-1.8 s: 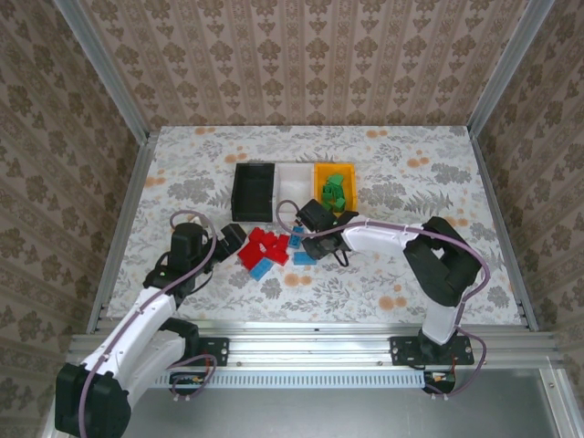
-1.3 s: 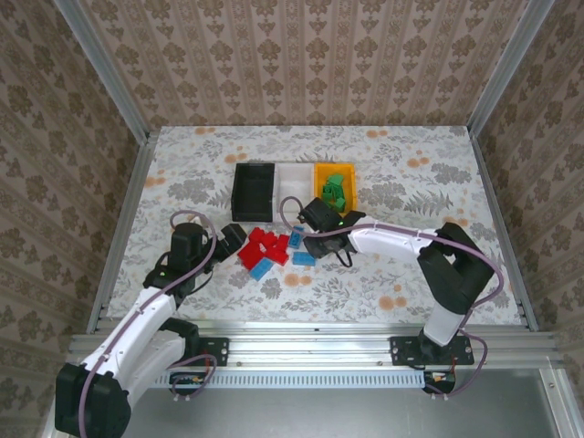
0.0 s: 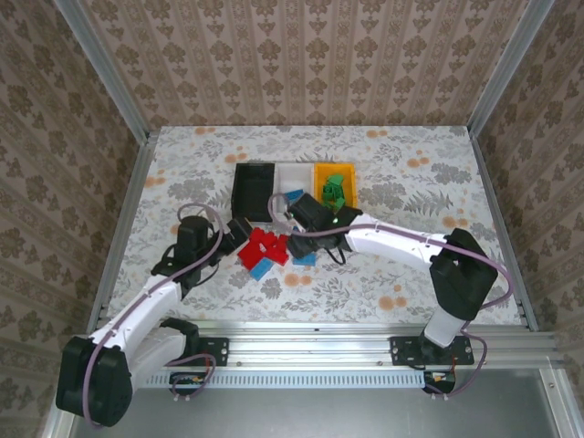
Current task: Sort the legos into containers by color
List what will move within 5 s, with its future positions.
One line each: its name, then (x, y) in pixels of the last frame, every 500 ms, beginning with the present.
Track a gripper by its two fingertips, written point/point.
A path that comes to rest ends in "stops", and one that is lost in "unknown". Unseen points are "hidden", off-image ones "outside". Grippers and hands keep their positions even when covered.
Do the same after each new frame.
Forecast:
blue lego brick: (304, 259) hidden hidden hidden (294, 237) (287, 193) hidden (302, 184) stops
robot's left gripper: (228, 243)/(248, 226) (238, 249)/(259, 234) (235, 247)/(257, 232) (233, 247)/(254, 232) (231, 246)/(253, 232) (224, 247)/(246, 231) (223, 247)/(244, 232) (225, 248)/(246, 232) (220, 245)/(241, 229) stops
robot's right gripper: (295, 245)/(313, 233) (297, 269)/(314, 251) (301, 257)/(315, 241) (304, 253)/(310, 246) (304, 252)/(310, 246) (293, 191)/(301, 187) (294, 193)/(307, 186) (287, 223)/(312, 221) (288, 226)/(311, 230) (286, 226)/(305, 230) (292, 231)/(301, 233)

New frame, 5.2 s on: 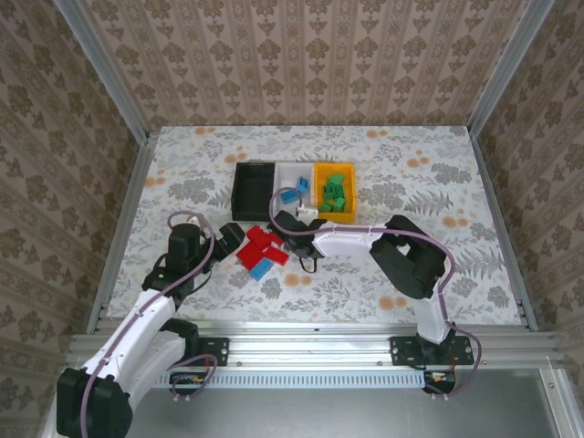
blue lego brick: (261, 268) (261, 268) (261, 268) (261, 268) (261, 268) (261, 268) hidden hidden (268, 274) (277, 280) hidden
robot's left gripper: (218, 247)/(239, 231) (220, 249)/(240, 233) (219, 254)/(238, 237) (217, 256)/(237, 239) (215, 257)/(234, 240) (213, 264)/(232, 245) (211, 265)/(230, 246) stops
robot's right gripper: (296, 239)/(305, 240) (295, 217)/(304, 217) (291, 190)/(301, 189) (287, 185)/(306, 182) (274, 226)/(294, 222) (260, 269)/(278, 266) (255, 280)/(276, 277) (250, 262)/(272, 261) (264, 266)/(284, 264) (274, 271)/(288, 269) (274, 276)/(288, 272)

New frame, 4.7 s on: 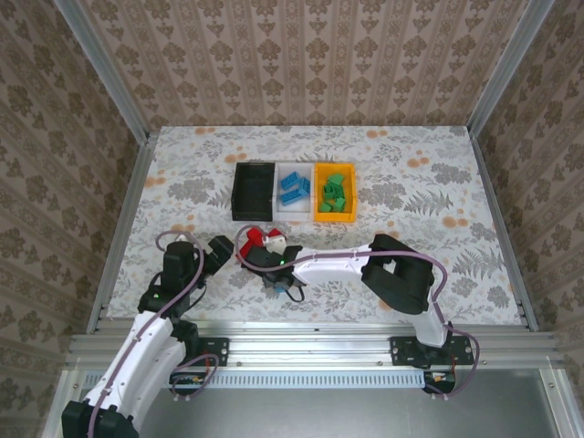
blue lego brick: (279, 283) hidden hidden hidden hidden (298, 202) (299, 202) (299, 203) (299, 203) (299, 203) hidden
long red lego brick: hidden hidden hidden (283, 255) (283, 255) (283, 255) hidden hidden hidden hidden (249, 188)
robot's right gripper: (272, 274)/(287, 270) (275, 277)/(283, 274) (272, 261)/(280, 258) (287, 226)/(295, 224) (288, 181)/(296, 180) (286, 184)/(301, 182) (275, 255)/(293, 240) (278, 262)/(291, 247) (281, 259)/(289, 251) (280, 251)/(288, 243) (248, 195)/(257, 189)

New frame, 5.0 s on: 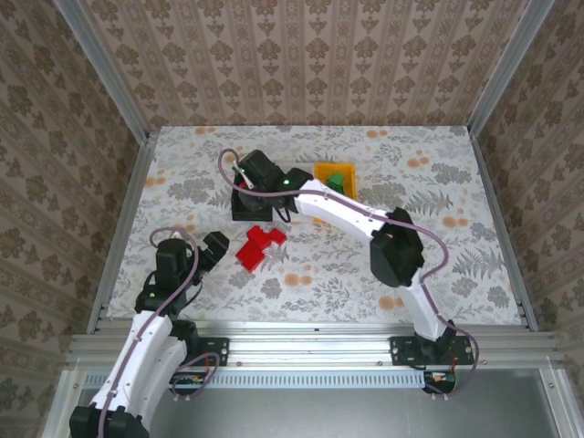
long red lego brick: (249, 188) (257, 199) hidden (256, 198) (256, 198) (256, 198) (256, 198) (256, 199) (256, 200) hidden (256, 198)
red lego brick: (276, 236) (276, 236) (276, 236) hidden hidden hidden hidden hidden hidden (259, 180) (259, 180)
robot's left gripper: (205, 259)/(223, 238) (206, 260)/(224, 240) (207, 260)/(224, 240) (220, 259)/(237, 239) (218, 253)/(236, 233) (216, 255)/(234, 235) (213, 256)/(230, 236) (211, 258)/(229, 237) stops
robot's right gripper: (248, 195)/(257, 189) (253, 191)/(264, 185) (251, 213)/(264, 203) (274, 241)/(287, 229) (276, 243)/(285, 234) (283, 252)/(290, 244) (281, 246)/(289, 239) (258, 201)/(267, 195) (256, 193)/(271, 184) (249, 232)/(264, 220) (256, 240)/(271, 229)

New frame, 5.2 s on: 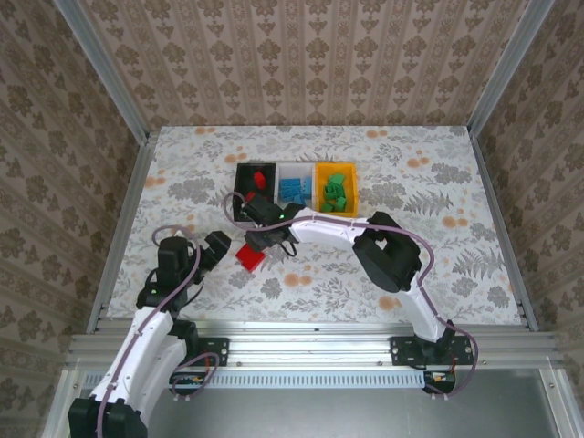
long red lego brick: (246, 252) (241, 251) (236, 250) (233, 250) (233, 250) (233, 250) (233, 250) hidden hidden (233, 250) (233, 250)
long red lego brick: (253, 260) (254, 263) (255, 266) (255, 268) (255, 268) (255, 268) (256, 269) (258, 273) (269, 284) (279, 294) (285, 294)
robot's right gripper: (255, 241)/(271, 231) (259, 248)/(271, 241) (258, 244)/(268, 237) (253, 199)/(266, 191) (253, 208)/(269, 197) (256, 260)/(277, 251) (245, 260)/(268, 256) (260, 262)/(282, 259) (279, 276)/(300, 272) (293, 302)/(314, 293) (284, 301)/(304, 288)

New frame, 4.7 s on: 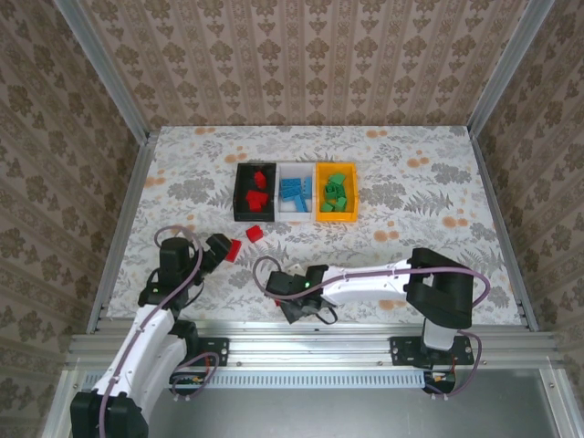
long red lego brick: (283, 298) (286, 292) (289, 285) (271, 244) (250, 199) (246, 202) stops
robot's left gripper: (208, 261)/(226, 241) (207, 258)/(225, 238) (207, 259)/(224, 239) (206, 259)/(225, 239) (206, 246)/(226, 232) (219, 234)/(239, 231) (226, 241)/(240, 240) (217, 244)/(240, 243) (225, 253)/(241, 252) (228, 253)/(241, 252) (233, 210)/(244, 209)
robot's right gripper: (293, 309)/(314, 297) (281, 296)/(300, 281) (282, 279)/(288, 275) (262, 223)/(269, 220) (249, 192)/(262, 187) (263, 191)/(280, 184) (307, 237)/(324, 234) (302, 234)/(319, 230) stops

